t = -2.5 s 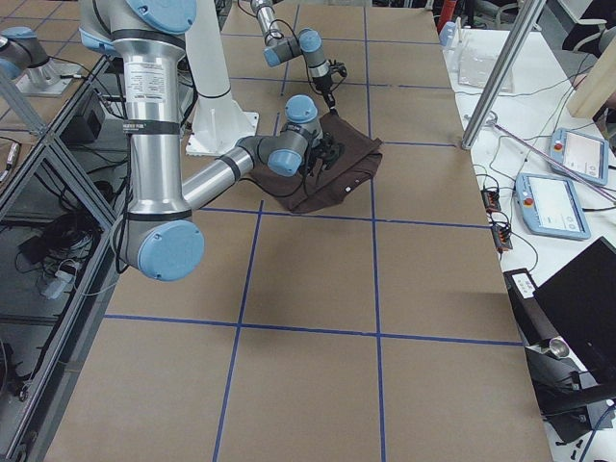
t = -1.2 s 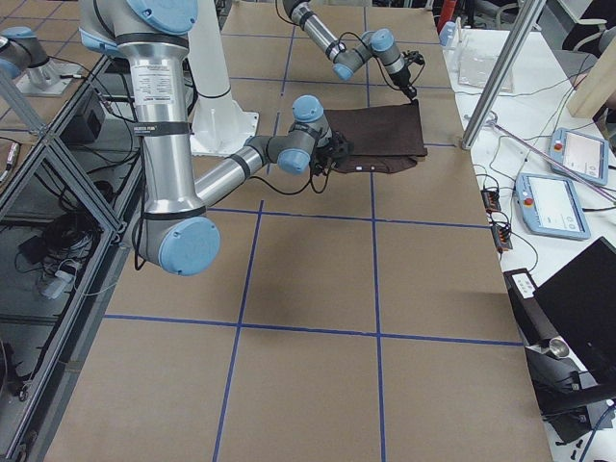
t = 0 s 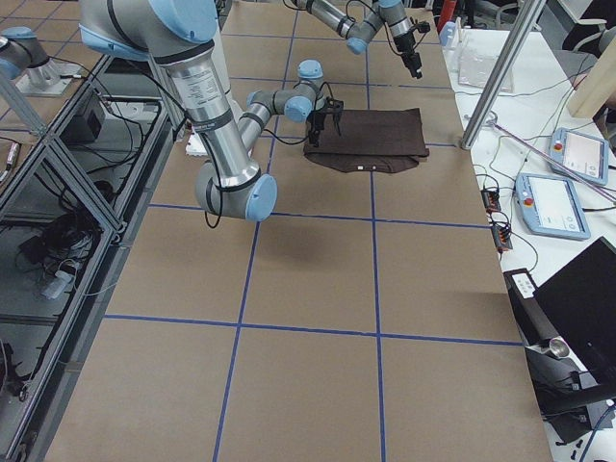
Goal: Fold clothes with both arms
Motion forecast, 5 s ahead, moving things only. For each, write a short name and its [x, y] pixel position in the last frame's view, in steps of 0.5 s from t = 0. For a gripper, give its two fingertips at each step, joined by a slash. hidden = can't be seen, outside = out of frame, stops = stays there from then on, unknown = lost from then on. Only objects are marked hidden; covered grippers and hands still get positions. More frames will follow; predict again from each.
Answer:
robot's left gripper: [414, 77]/[419, 79] [412, 75]/[416, 76] [411, 74]/[415, 76] [411, 74]/[415, 75] [410, 73]/[414, 74] [408, 71]/[412, 72] [391, 59]/[394, 58] [387, 56]/[390, 55] stops
robot's right gripper: [321, 131]/[316, 147] [316, 134]/[315, 148] [314, 143]/[315, 156] [313, 152]/[314, 164] [311, 171]/[314, 183] [319, 160]/[322, 174] [323, 149]/[317, 165] [325, 146]/[313, 160] [320, 149]/[310, 160] [320, 152]/[311, 162] [318, 155]/[313, 161]

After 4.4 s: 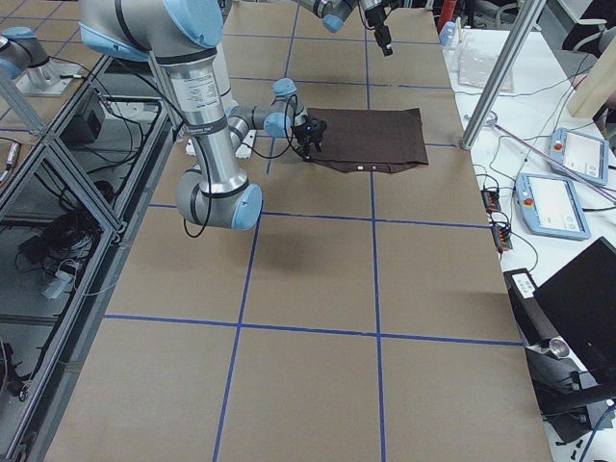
dark brown shirt: [367, 140] [367, 140] [366, 140] [366, 140] [366, 140] [365, 140] [365, 140] [365, 140] [363, 139] [354, 137] [345, 134]
robot's left gripper: [387, 56]/[390, 56] [387, 55]/[390, 54] [386, 55]/[389, 54] [386, 55]/[389, 53] [376, 62]/[380, 60] [335, 92]/[339, 93] [313, 105]/[318, 107] [309, 108]/[312, 110] [310, 110]/[310, 110] [304, 98]/[304, 98] [306, 77]/[306, 77]
robot's right gripper: [320, 152]/[311, 161] [318, 155]/[313, 161] [318, 156]/[313, 161] [316, 155]/[316, 156] [314, 146]/[313, 147] [313, 143]/[313, 144] [313, 144]/[312, 144] [313, 144]/[312, 145] [313, 144]/[312, 145] [307, 136]/[307, 137] [305, 122]/[304, 122]

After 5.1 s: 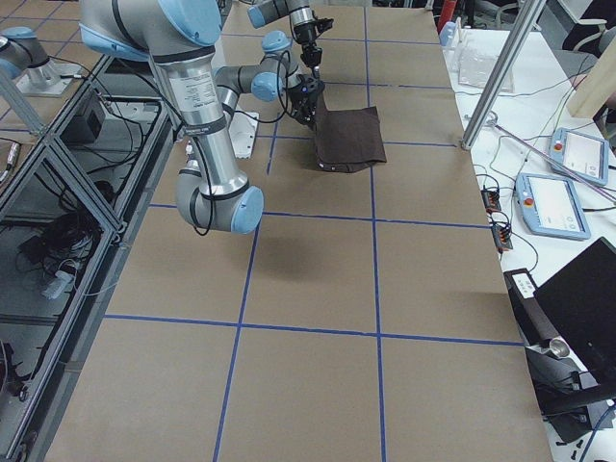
dark brown shirt: [343, 134] [351, 136] [358, 139] [366, 141] stops
robot's left gripper: [318, 79]/[318, 79] [352, 82]/[353, 82] [361, 87]/[361, 87] [392, 95]/[395, 96] [401, 84]/[406, 86] [394, 81]/[398, 82] [366, 106]/[366, 106] [350, 115]/[350, 115] [344, 120]/[344, 120] [352, 119]/[352, 119] [385, 113]/[385, 113]
robot's right gripper: [313, 122]/[313, 123] [341, 125]/[340, 126] [360, 130]/[360, 130] [400, 139]/[399, 141] [426, 129]/[417, 143] [404, 125]/[396, 137] [405, 131]/[399, 141] [405, 134]/[398, 147] [405, 134]/[396, 150] [401, 136]/[392, 152] [398, 137]/[389, 153]

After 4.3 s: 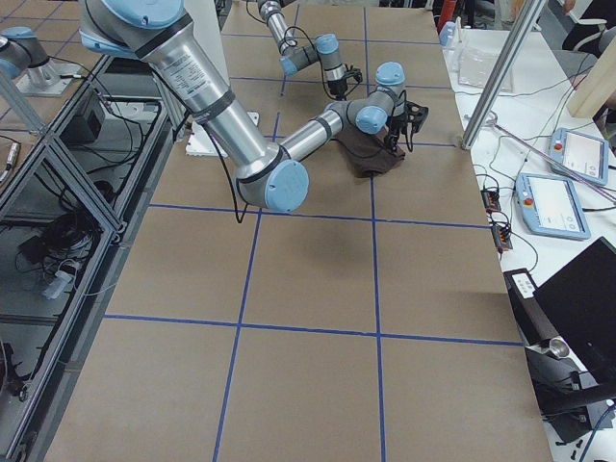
robot's left gripper: [347, 120]/[347, 120] [367, 118]/[367, 118] [409, 98]/[409, 98] [405, 99]/[405, 99] [392, 109]/[393, 110] [388, 112]/[391, 116] [386, 111]/[389, 116] [378, 116]/[381, 121] [380, 116]/[380, 117] [382, 114]/[382, 114] [382, 109]/[385, 117]
robot's right gripper: [403, 135]/[394, 151] [399, 138]/[390, 154] [398, 136]/[389, 151] [398, 135]/[389, 151] [398, 139]/[389, 154] [396, 145]/[388, 160] [395, 150]/[386, 165] [394, 153]/[386, 168] stops

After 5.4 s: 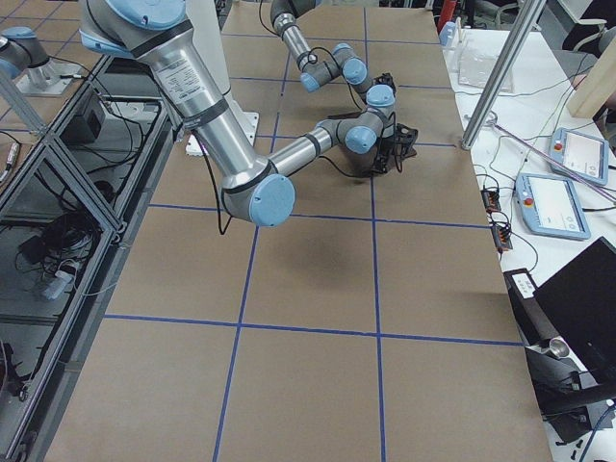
dark brown shirt: [372, 142] [372, 142] [372, 142] [373, 141] [379, 135] stops
robot's left gripper: [382, 111]/[385, 118] [380, 114]/[382, 120] [382, 116]/[382, 116] [388, 110]/[388, 111] [397, 100]/[397, 100] [397, 99]/[397, 99] [399, 91]/[399, 93] [397, 94]/[397, 94] [403, 106]/[403, 106] [386, 105]/[386, 105] [368, 109]/[368, 109]

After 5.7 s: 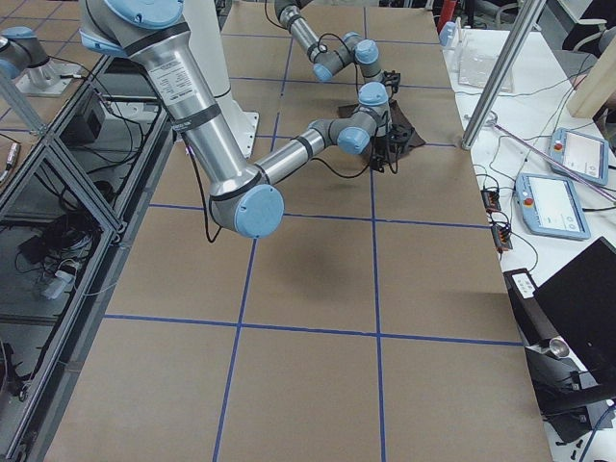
robot's left gripper: [382, 113]/[382, 114] [419, 95]/[419, 95] [430, 81]/[430, 82] [421, 56]/[421, 57] [420, 2]/[416, 10] outside outside outside outside outside outside/[368, 3]
robot's right gripper: [392, 153]/[382, 171] [392, 154]/[381, 173] [392, 154]/[381, 172] [404, 165]/[395, 186] [419, 204]/[420, 229] [410, 229]/[409, 260] [406, 236]/[404, 267] [399, 246]/[397, 277] [395, 248]/[393, 279] [388, 256]/[387, 288] [382, 258]/[384, 288]

